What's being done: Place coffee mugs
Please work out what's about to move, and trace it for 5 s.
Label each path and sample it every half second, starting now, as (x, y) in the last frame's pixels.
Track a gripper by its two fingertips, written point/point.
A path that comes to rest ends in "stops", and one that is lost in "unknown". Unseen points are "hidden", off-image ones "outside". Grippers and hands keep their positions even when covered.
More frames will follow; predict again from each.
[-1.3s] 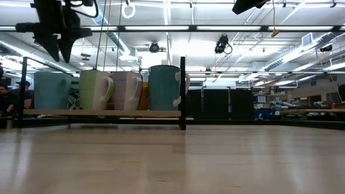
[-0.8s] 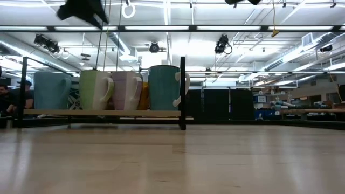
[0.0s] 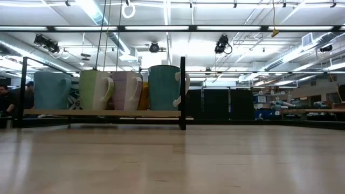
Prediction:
left gripper: outside outside outside (83, 33)/(82, 26) (88, 46)/(88, 41) (92, 54)/(93, 49) (94, 54)/(94, 48) stops
right gripper: outside outside outside outside outside outside (288, 8)/(305, 0) (282, 21)/(296, 9) (277, 33)/(289, 20) (273, 42)/(283, 30) (271, 45)/(281, 34)

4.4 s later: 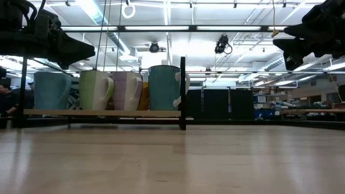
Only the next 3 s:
right gripper: (273, 41)/(284, 30) (272, 44)/(282, 33) (271, 47)/(280, 37) stops

